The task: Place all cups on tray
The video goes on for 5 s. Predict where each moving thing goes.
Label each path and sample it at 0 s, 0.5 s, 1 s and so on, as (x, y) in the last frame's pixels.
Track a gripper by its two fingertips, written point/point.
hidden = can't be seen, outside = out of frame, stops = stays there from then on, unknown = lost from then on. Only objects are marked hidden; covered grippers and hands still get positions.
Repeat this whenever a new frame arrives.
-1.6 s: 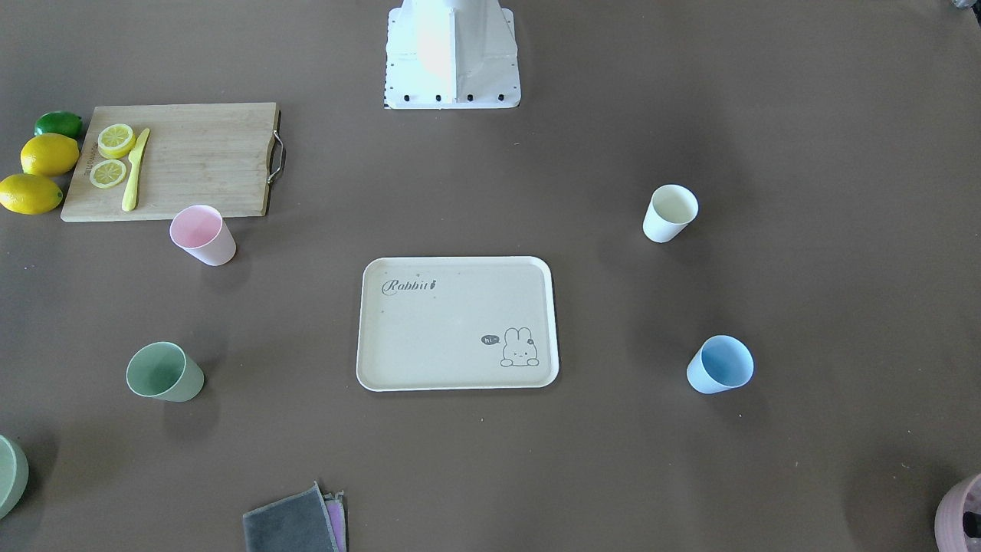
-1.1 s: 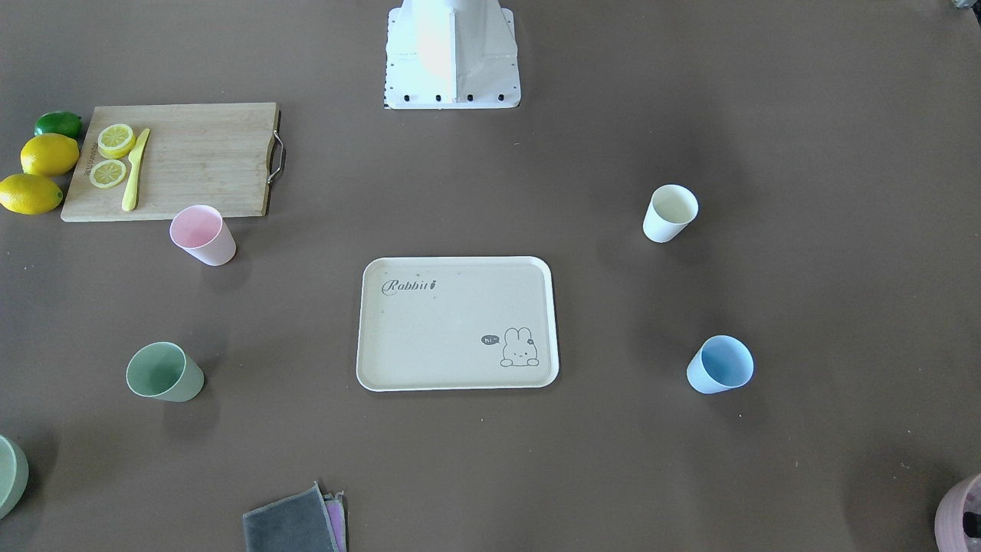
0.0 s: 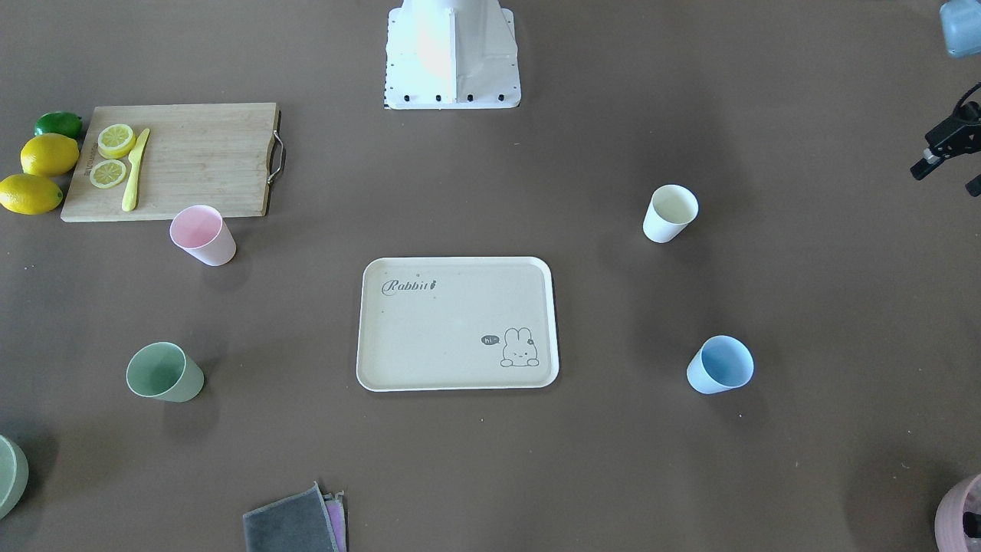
pink cup: (202, 235) (202, 235) (202, 235) (202, 235) (202, 235) (215, 233) (230, 231) (275, 243) (333, 261) (379, 277) (381, 283)
cream cup: (670, 213) (670, 213) (670, 213) (670, 213) (670, 213) (664, 211) (658, 209) (617, 230) (560, 261) (515, 286) (516, 292)
robot's left gripper: (966, 193)/(914, 177) (856, 191)/(808, 182) (780, 193)/(734, 185) (740, 196)/(694, 189) (721, 203)/(677, 197) (714, 211)/(675, 207) (684, 210)/(682, 210) (629, 212)/(628, 212) (556, 250)/(554, 250) (538, 288)/(535, 288) (628, 307)/(575, 306)
robot's right gripper: outside (99, 191)/(41, 212) (182, 208)/(128, 224) (191, 225)/(142, 238) (189, 230)/(158, 238) (184, 232)/(182, 233) (195, 230)/(194, 231) (247, 242)/(246, 243) (323, 263)/(322, 264) (364, 278)/(349, 281) (311, 294)/(259, 304)

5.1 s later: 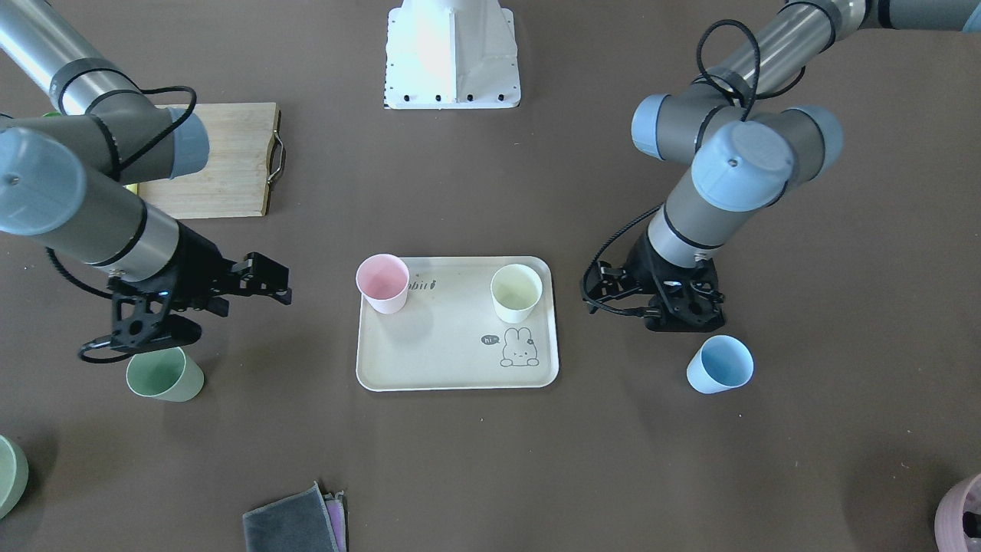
green cup: (164, 373) (164, 373) (163, 372) (160, 370) (197, 367) (250, 364) (305, 355) (333, 344) (361, 334) (370, 332) (373, 333)
blue cup: (720, 365) (720, 365) (720, 365) (720, 365) (720, 365) (720, 365) (704, 363) (635, 357) (567, 351) (543, 349) (534, 347)
robot's left gripper: (646, 311)/(590, 309) (724, 340)/(664, 337) (758, 364)/(698, 362) (763, 374)/(703, 373) (794, 391)/(734, 387) (790, 383)/(736, 379) (740, 371)/(727, 369) (690, 375)/(689, 375) (589, 361)/(587, 361) (547, 348)/(545, 348) (607, 358)/(562, 353)
robot's right gripper: (289, 300)/(234, 311) (171, 345)/(110, 351) (136, 369)/(78, 371) (145, 362)/(96, 363) (149, 359)/(147, 359) (206, 361)/(204, 361) (290, 345)/(289, 345) (336, 331)/(334, 331) (355, 320)/(350, 320) (352, 321)/(308, 322) (240, 325)/(180, 328)

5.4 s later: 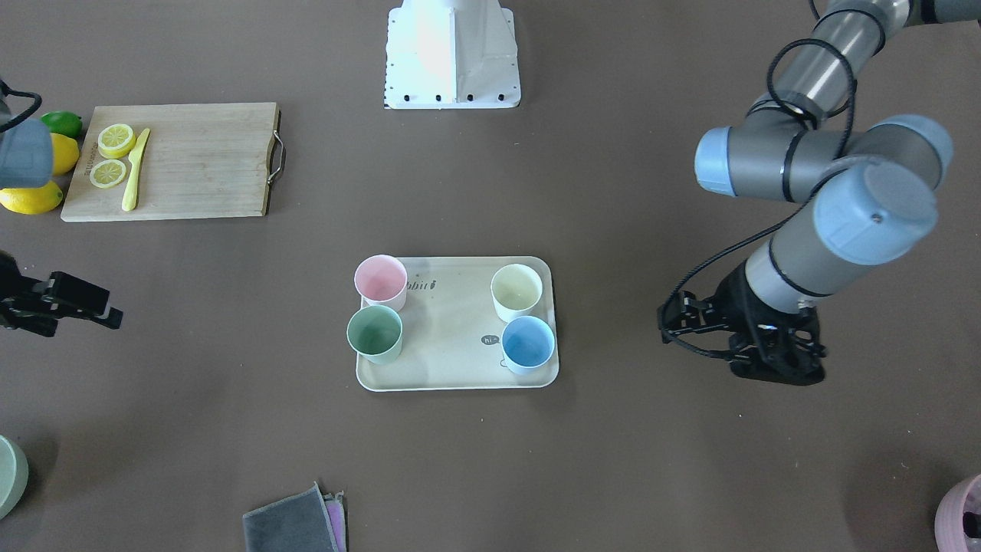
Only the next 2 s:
robot's left gripper: (722, 347)/(660, 338) (910, 305)/(842, 290) outside/(924, 231) outside/(931, 220) outside/(924, 215)
robot's right gripper: (123, 322)/(62, 330) outside outside stops

